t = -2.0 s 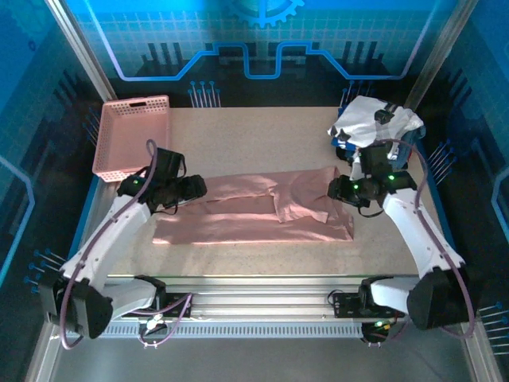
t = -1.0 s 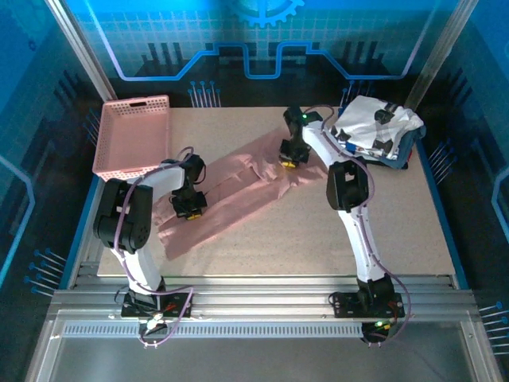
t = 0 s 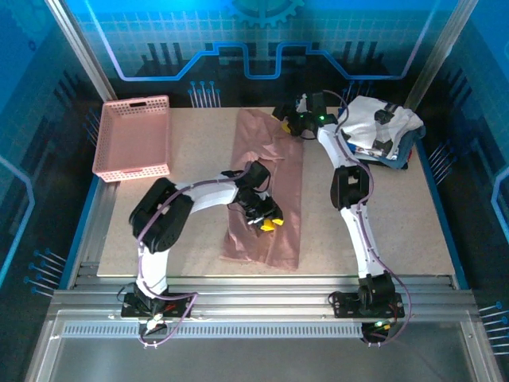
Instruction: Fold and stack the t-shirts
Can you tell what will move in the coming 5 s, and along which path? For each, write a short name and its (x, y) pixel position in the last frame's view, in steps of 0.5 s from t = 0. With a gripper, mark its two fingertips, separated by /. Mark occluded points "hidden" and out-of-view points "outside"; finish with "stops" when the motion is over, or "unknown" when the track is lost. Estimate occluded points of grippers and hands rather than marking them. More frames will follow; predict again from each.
pink t-shirt: (265, 189) (265, 189) (265, 189) (265, 189) (264, 192) (264, 187) (265, 169) (265, 161) stops
robot's left gripper: (273, 227)/(281, 223) (222, 223)/(235, 213) (216, 254)/(226, 245) (230, 250)/(236, 245) (226, 256)/(227, 255) (230, 250)/(231, 249) (234, 177)/(234, 177) (233, 148)/(233, 148) (238, 146)/(240, 143) (224, 124)/(235, 105) (242, 169)/(246, 165)
robot's right gripper: (272, 114)/(281, 125) (295, 131)/(310, 141) (295, 254)/(310, 262) (288, 257)/(301, 263) (290, 260)/(290, 260) (294, 252)/(295, 252) (294, 181)/(294, 181) (292, 160)/(292, 160) (292, 156)/(294, 158) (298, 109)/(307, 122) (282, 172)/(283, 174)

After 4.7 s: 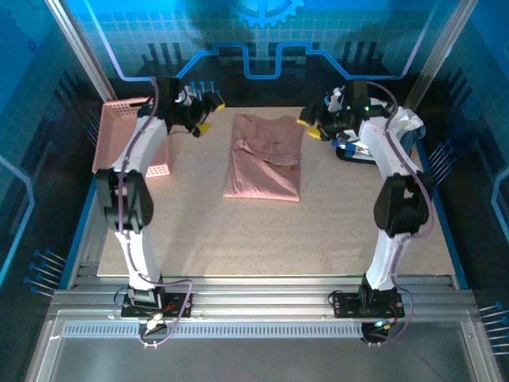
pink t-shirt: (265, 158) (265, 158) (265, 158) (265, 158) (265, 158) (265, 161) (268, 171) (270, 184) (274, 196) (276, 186) (278, 184)
robot's left gripper: (211, 125)/(224, 107) (246, 174)/(250, 171) (249, 155)/(254, 151) (206, 146)/(221, 131) (215, 196)/(228, 182) (225, 199)/(234, 189) (225, 192)/(225, 192) (226, 219)/(226, 219) (229, 216)/(229, 216) (235, 176)/(235, 175) (240, 159)/(240, 159)
robot's right gripper: (298, 121)/(307, 131) (279, 177)/(280, 178) (277, 137)/(280, 140) (293, 125)/(310, 135) (297, 186)/(312, 196) (285, 188)/(297, 197) (298, 192)/(298, 193) (301, 222)/(301, 222) (306, 228)/(306, 229) (315, 191)/(316, 191) (318, 175)/(318, 175)

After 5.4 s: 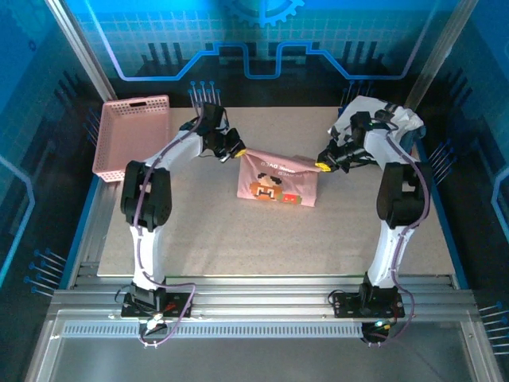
pink t-shirt: (278, 178) (276, 176) (276, 176) (276, 176) (275, 174) (279, 164) (292, 136) (314, 101) (334, 96) (354, 84) (370, 107)
robot's left gripper: (243, 151)/(243, 151) (231, 112)/(247, 95) (185, 132)/(207, 122) (186, 191)/(209, 181) (181, 192)/(205, 183) (182, 190)/(205, 181) stops
robot's right gripper: (316, 166)/(317, 167) (326, 112)/(337, 124) (310, 167)/(333, 177) (294, 180)/(317, 188) (303, 178)/(306, 179) (304, 145)/(305, 145) (301, 113)/(302, 113) (319, 95)/(320, 95) (338, 82)/(339, 82) (360, 67)/(361, 68) (398, 106)/(399, 107)

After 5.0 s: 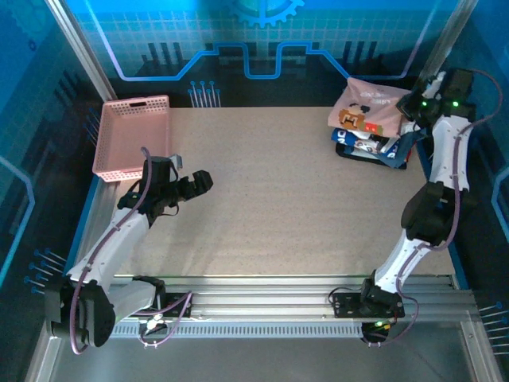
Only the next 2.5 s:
pink t-shirt: (370, 107) (376, 125) stops
robot's left gripper: (185, 190)/(208, 180) (186, 191)/(208, 181) (181, 184)/(204, 174) (157, 195)/(184, 189) (160, 187)/(186, 183) (161, 182)/(187, 179)
robot's right gripper: (397, 105)/(398, 106) (404, 123)/(415, 140) (400, 139)/(418, 159) (340, 195)/(366, 199) (338, 183)/(364, 183) (331, 179)/(358, 177)

